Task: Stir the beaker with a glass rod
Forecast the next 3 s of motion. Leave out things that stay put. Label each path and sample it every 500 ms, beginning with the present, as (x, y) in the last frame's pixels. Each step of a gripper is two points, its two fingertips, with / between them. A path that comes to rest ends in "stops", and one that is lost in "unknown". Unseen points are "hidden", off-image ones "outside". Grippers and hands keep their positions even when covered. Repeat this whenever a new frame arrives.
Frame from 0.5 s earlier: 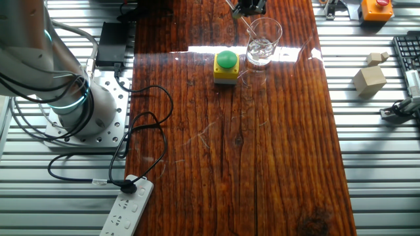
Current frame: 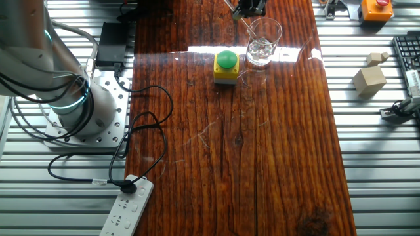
gripper: (236, 16)/(236, 17) (236, 16)/(236, 18) (235, 17)/(235, 19) (236, 16)/(236, 20) (237, 12)/(237, 18) (255, 2)/(256, 8) (261, 2)/(261, 2)

